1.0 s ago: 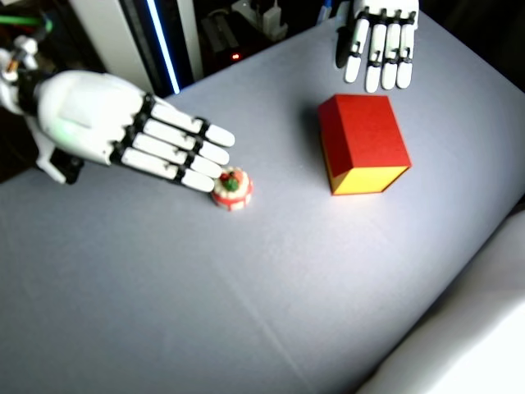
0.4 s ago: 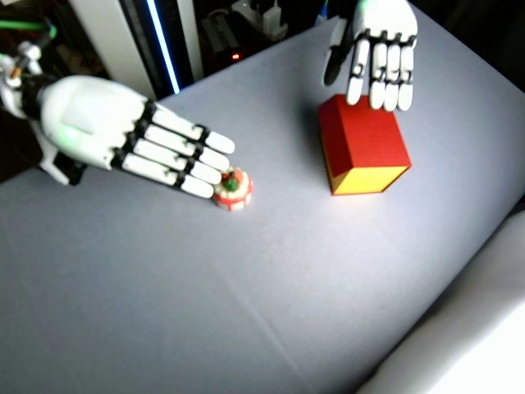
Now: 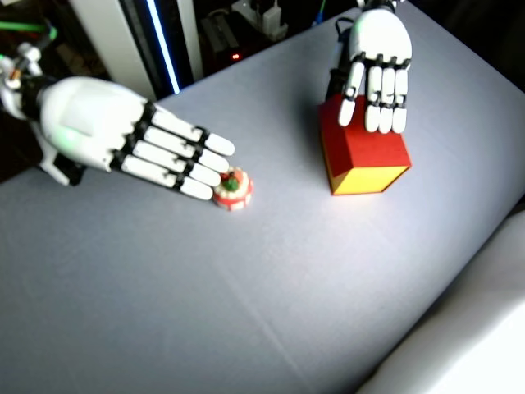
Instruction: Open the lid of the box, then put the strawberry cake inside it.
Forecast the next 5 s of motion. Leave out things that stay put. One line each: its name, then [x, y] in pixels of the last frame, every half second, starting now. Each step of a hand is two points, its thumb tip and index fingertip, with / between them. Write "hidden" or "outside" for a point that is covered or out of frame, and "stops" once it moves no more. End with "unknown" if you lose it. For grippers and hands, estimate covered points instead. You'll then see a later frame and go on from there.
red and yellow lidded box: [363, 144] [364, 149] [368, 149] [390, 154] [417, 148] [406, 153] [394, 159] [386, 163] stops
left robot hand: [143, 165]/[210, 195] [139, 168]/[205, 199] [138, 170]/[203, 202] [138, 171]/[202, 203] [138, 171]/[202, 203] [167, 184]/[212, 209] [195, 198]/[222, 215] [231, 205]/[243, 215] [292, 189]/[307, 191] [354, 173]/[371, 167] [388, 169]/[412, 161]
right robot hand: [329, 103]/[344, 124] [327, 109]/[355, 127] [342, 93]/[390, 113] [402, 70]/[481, 90] [456, 85]/[523, 89] [424, 77]/[478, 85] [392, 69]/[432, 81] [364, 63]/[393, 79] [355, 64]/[384, 81] [346, 65]/[375, 84] [343, 69]/[372, 89]

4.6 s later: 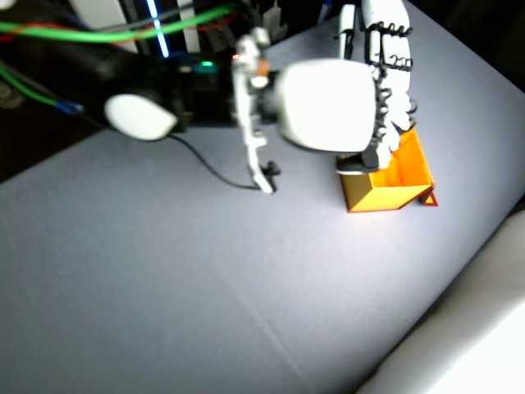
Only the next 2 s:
small strawberry cake: hidden hidden [387, 152] [381, 167] [380, 167]
left robot hand: [367, 170]/[384, 163] [394, 169]/[419, 160] [416, 167]/[446, 161] [418, 163]/[442, 176] [383, 144]/[414, 158]

